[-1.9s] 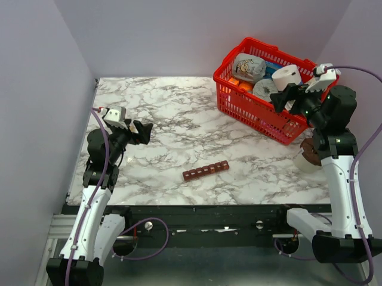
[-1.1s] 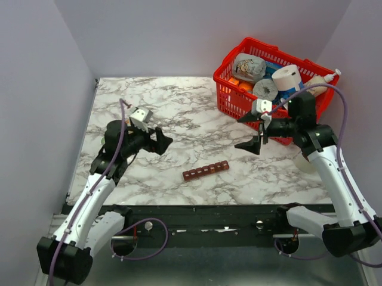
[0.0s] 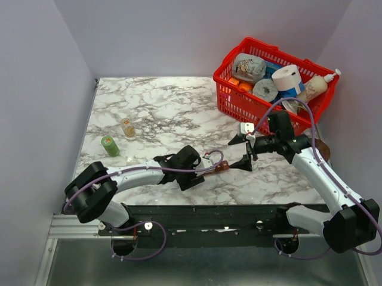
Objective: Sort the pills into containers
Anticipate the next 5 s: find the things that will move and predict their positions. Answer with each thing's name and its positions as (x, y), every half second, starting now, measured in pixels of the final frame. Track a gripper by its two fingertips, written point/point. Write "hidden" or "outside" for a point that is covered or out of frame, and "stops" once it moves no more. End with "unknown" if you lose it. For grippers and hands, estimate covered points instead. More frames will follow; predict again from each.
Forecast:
dark red weekly pill organizer: (206, 170) (206, 170) (206, 171) (212, 169) (214, 169) (216, 168) (217, 168) (216, 167) (214, 165) stops
robot's left gripper: (186, 171)/(191, 185) (189, 169)/(193, 181) (190, 172)/(192, 180) (195, 170)/(197, 179) (196, 172)/(199, 180) (198, 170)/(201, 179) (198, 169)/(201, 178) (195, 168)/(198, 176) stops
robot's right gripper: (229, 166)/(228, 144) (229, 168)/(228, 146) (230, 172)/(228, 150) (224, 179)/(219, 158) (217, 179)/(213, 161) (215, 178)/(212, 163) (213, 173)/(211, 164) (209, 171)/(208, 163) (208, 167)/(207, 160) (207, 165)/(207, 158) (206, 156)/(207, 149)

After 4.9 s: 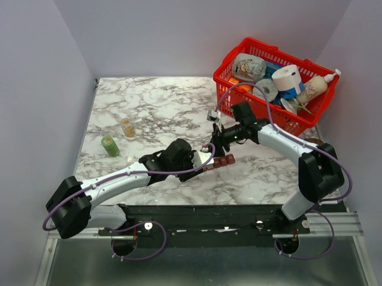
dark red weekly pill organizer: (212, 164) (211, 165) (207, 164) (202, 161) stops
robot's left gripper: (193, 166)/(196, 175) (193, 167)/(195, 175) (189, 168)/(192, 175) (185, 163)/(188, 170) (184, 164)/(188, 171) (184, 164)/(188, 171) (185, 164)/(189, 171) (185, 164)/(189, 171) (185, 164)/(189, 171) (182, 146)/(192, 158) (143, 115)/(164, 124)
robot's right gripper: (206, 157)/(207, 150) (206, 151)/(209, 145) (209, 148)/(214, 135) (217, 152)/(218, 150) (218, 153)/(219, 152) (218, 151)/(218, 151) (217, 146)/(217, 146) (218, 153)/(218, 153) (220, 140)/(220, 139) (225, 136)/(227, 131) (231, 121)/(243, 102)

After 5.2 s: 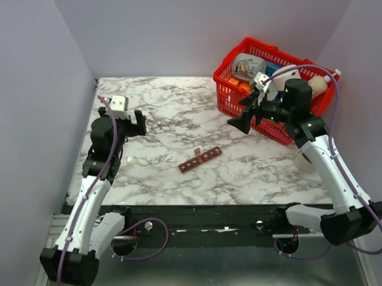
clear bottle of yellow pills: hidden (128, 127) (128, 127) hidden hidden hidden hidden (201, 120) stops
robot's left gripper: (123, 113)/(144, 115) (116, 119)/(134, 115) (119, 127)/(136, 124) (124, 128)/(132, 127) (158, 122)/(167, 123) (197, 122)/(203, 124) (202, 119)/(208, 118) (201, 117)/(207, 115) (198, 116)/(204, 115) stops
robot's right gripper: (228, 121)/(238, 103) (223, 135)/(231, 119) (222, 141)/(227, 126) (221, 143)/(226, 127) (224, 156)/(224, 136) (211, 146)/(214, 125) (202, 133)/(211, 115) (201, 128)/(208, 117) (201, 131)/(207, 119) (199, 135)/(206, 119) (195, 130)/(201, 113)

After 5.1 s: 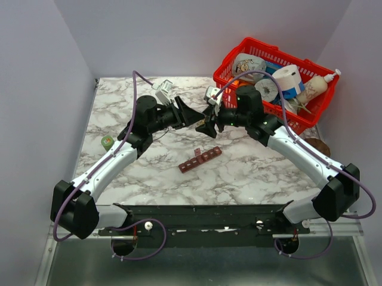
clear bottle of yellow pills: (201, 121) (201, 121) (198, 129) (200, 133) (199, 133) (200, 132) (201, 126) (202, 119) (202, 132) (205, 152) (204, 152)
pill bottle cap: hidden hidden (191, 126) (192, 130) (192, 129) (193, 128) hidden hidden (193, 129) (195, 151) (195, 150)
robot's left gripper: (198, 117)/(204, 115) (198, 117)/(204, 115) (173, 106)/(184, 107) (180, 120)/(186, 134) (193, 125)/(196, 141) (197, 127)/(198, 131) (192, 116)/(196, 115) (189, 116)/(200, 110) (176, 128)/(187, 141) (186, 137)/(190, 161) (198, 142)/(200, 159)
robot's right gripper: (196, 129)/(201, 114) (196, 128)/(200, 116) (199, 140)/(199, 127) (202, 145)/(198, 133) (202, 145)/(197, 135) (202, 145)/(197, 135) (197, 131)/(200, 120) (199, 127)/(204, 115) (202, 143)/(200, 131) (206, 162)/(200, 150) (205, 162)/(199, 149)

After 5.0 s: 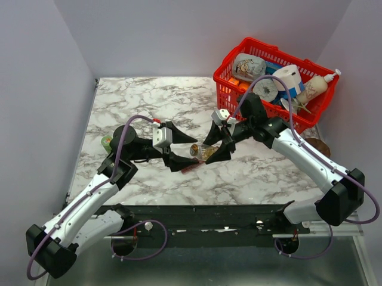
clear bottle of yellow pills: (204, 152) (204, 150) (206, 144) (205, 139) (204, 141) (204, 147) (204, 152) (204, 152) (203, 150) (205, 143) (203, 141)
pill bottle cap: (195, 150) (194, 149) hidden hidden (197, 137) (196, 145) (196, 151) (196, 151) (195, 150) hidden hidden
robot's left gripper: (198, 141)/(200, 161) (198, 143)/(199, 154) (203, 134)/(207, 139) (197, 132)/(205, 133) (180, 133)/(192, 152) (189, 135)/(195, 158) (195, 138)/(198, 160) (200, 145)/(200, 157) (198, 145)/(200, 155) (198, 139)/(205, 140) (195, 137)/(208, 135)
robot's right gripper: (205, 162)/(199, 149) (205, 161)/(199, 149) (204, 155)/(202, 142) (203, 148)/(204, 136) (202, 149)/(201, 136) (205, 160)/(201, 147) (204, 162)/(200, 148) (204, 162)/(200, 148) (203, 161)/(200, 147) (205, 152)/(206, 139) (203, 148)/(204, 135)

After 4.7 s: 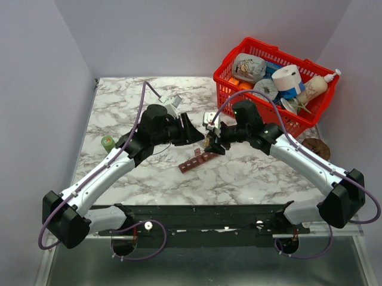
clear bottle of yellow pills: (204, 141) (202, 141) (202, 151) (203, 158) (203, 158) (202, 155) (202, 147) (202, 141) (202, 139) (204, 140) (206, 141)
pill bottle cap: hidden (195, 139) (196, 148) (196, 155) (196, 155) (194, 151) hidden hidden hidden hidden hidden
robot's left gripper: (197, 137)/(204, 136) (191, 133)/(205, 134) (186, 145)/(192, 167) (196, 142)/(197, 166) (202, 151)/(202, 162) (198, 148)/(199, 159) (195, 138)/(202, 140) (195, 137)/(202, 133) (193, 136)/(197, 130) (174, 142)/(179, 138) (162, 157)/(169, 156)
robot's right gripper: (204, 150)/(206, 137) (202, 149)/(203, 136) (205, 165)/(201, 152) (205, 169)/(200, 156) (205, 169)/(200, 157) (203, 166)/(199, 154) (203, 154)/(203, 142) (204, 150)/(205, 137) (204, 148)/(206, 136) (206, 149)/(208, 136) (207, 150)/(209, 137)

